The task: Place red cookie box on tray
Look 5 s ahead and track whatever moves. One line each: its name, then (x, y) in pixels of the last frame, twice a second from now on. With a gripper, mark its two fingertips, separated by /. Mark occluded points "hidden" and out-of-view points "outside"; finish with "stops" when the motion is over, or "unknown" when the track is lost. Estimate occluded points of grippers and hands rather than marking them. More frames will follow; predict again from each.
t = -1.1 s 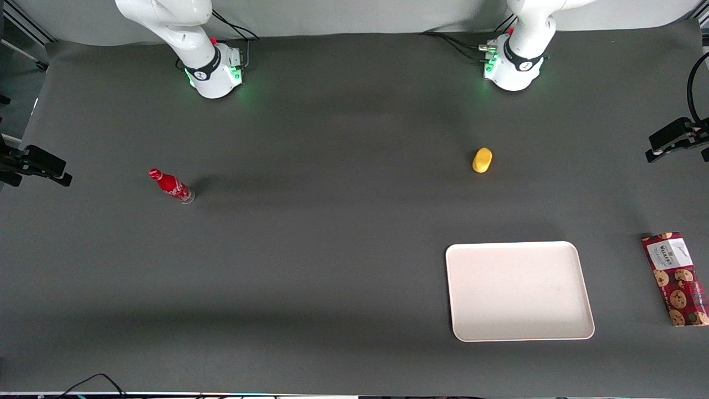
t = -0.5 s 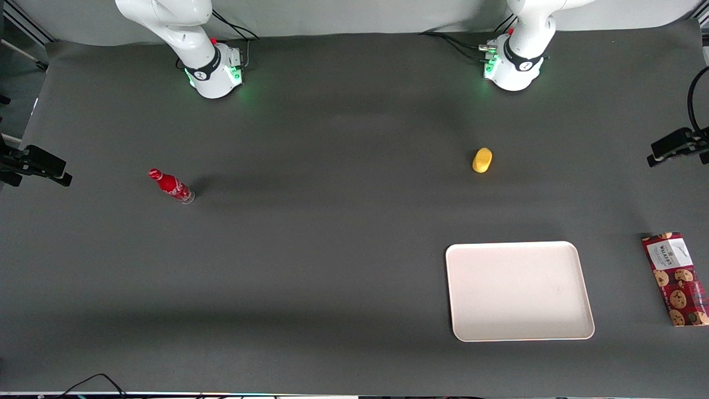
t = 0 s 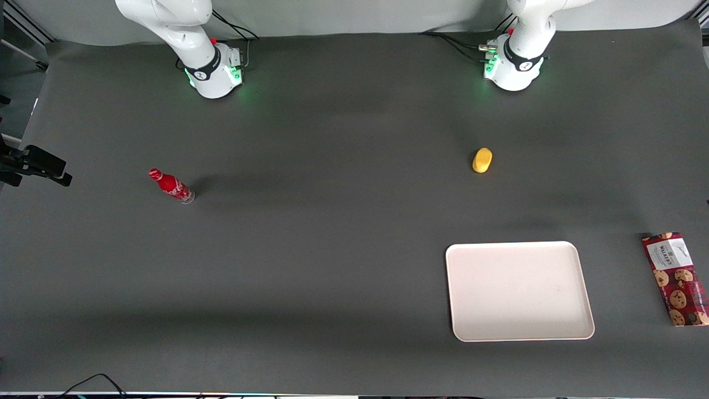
red cookie box: (677, 279) (677, 279) (677, 279) (677, 279) (677, 279) (677, 279) (674, 278) hidden hidden (691, 245) (666, 254)
gripper: outside outside (701, 276)/outside (682, 281)/outside (672, 279)/(705, 274) (658, 276)/(687, 271) (659, 270)/(667, 269) (677, 266)/(684, 266) outside (693, 225)/(703, 225) (644, 259)/(653, 259)

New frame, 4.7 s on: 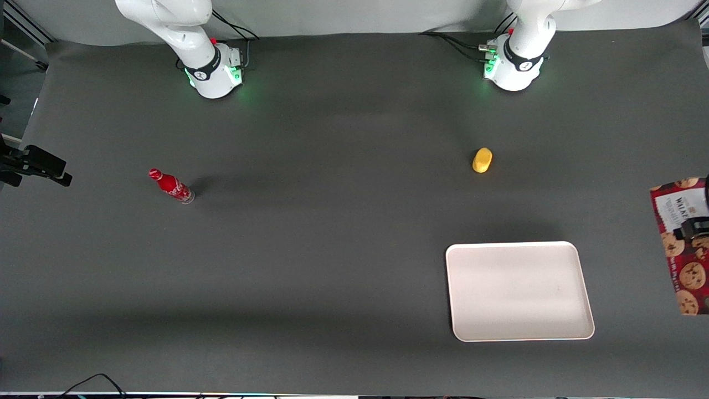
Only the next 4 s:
red cookie box: (691, 245) (654, 258) (617, 271) (588, 280) (581, 280) (574, 280) stops
gripper: (674, 236)/(683, 235) (631, 267)/(639, 267) (598, 275)/(606, 275) (573, 270)/(580, 270) (563, 272)/(569, 271) (558, 274)/(572, 273) (559, 275)/(590, 272) (588, 249)/(623, 245) (625, 190)/(669, 187)

